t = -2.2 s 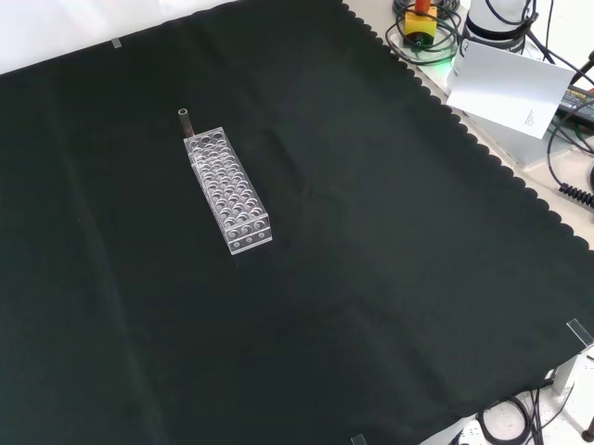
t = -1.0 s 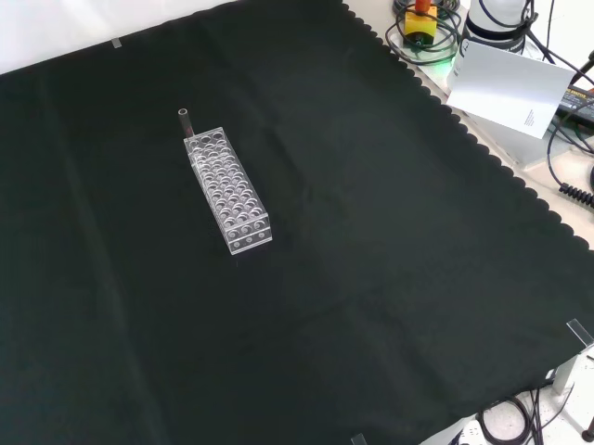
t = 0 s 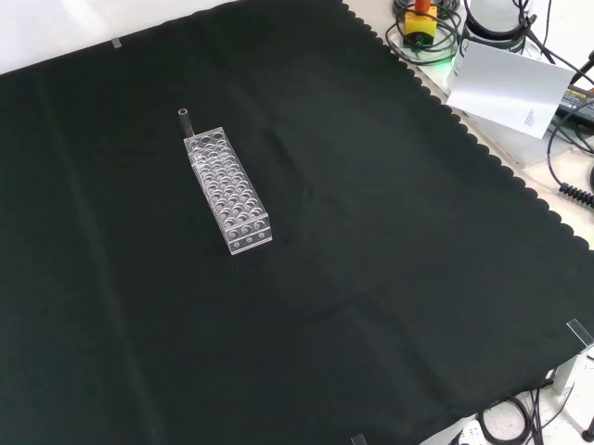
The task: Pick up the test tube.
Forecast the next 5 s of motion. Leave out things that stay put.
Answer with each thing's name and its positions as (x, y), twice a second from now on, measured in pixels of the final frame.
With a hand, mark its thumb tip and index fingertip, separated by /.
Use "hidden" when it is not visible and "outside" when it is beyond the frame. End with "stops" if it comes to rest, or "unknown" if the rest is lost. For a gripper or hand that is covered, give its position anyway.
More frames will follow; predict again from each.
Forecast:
white five-fingered robot hand: outside (226, 16)/(148, 0) (219, 44)/(140, 32) (213, 63)/(137, 54) (209, 81)/(137, 79) (211, 93)/(145, 96) (213, 102)/(154, 108) (211, 106)/(154, 114) (208, 111)/(152, 121) (209, 120)/(155, 130) (208, 123)/(172, 126)

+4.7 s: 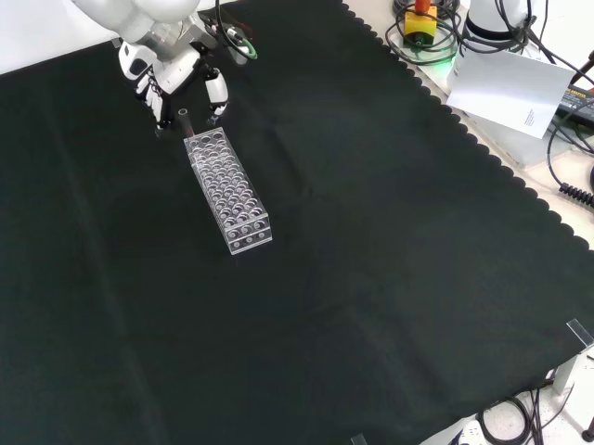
clear test tube: (190, 139) (195, 138) (196, 137) (192, 138) (191, 139) (191, 139) (191, 139) (194, 139) (195, 140) (193, 135) (185, 124)
white five-fingered robot hand: (211, 122)/(160, 133) (206, 123)/(181, 121) (206, 125)/(184, 121) (203, 121)/(177, 119) (195, 113)/(164, 113) (200, 109)/(168, 111) (205, 114)/(174, 113) (207, 119)/(180, 116) (204, 120)/(182, 118) (199, 117)/(179, 116) (192, 108)/(168, 108)

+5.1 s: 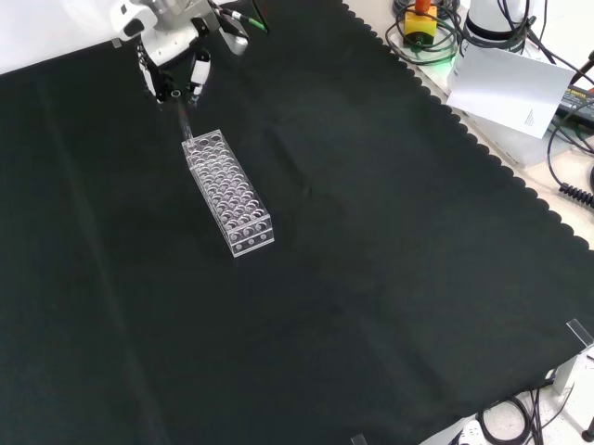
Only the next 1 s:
clear test tube: (184, 121) (174, 105) (167, 78)
white five-fingered robot hand: (190, 106)/(166, 107) (182, 89)/(158, 90) (177, 60)/(153, 61)

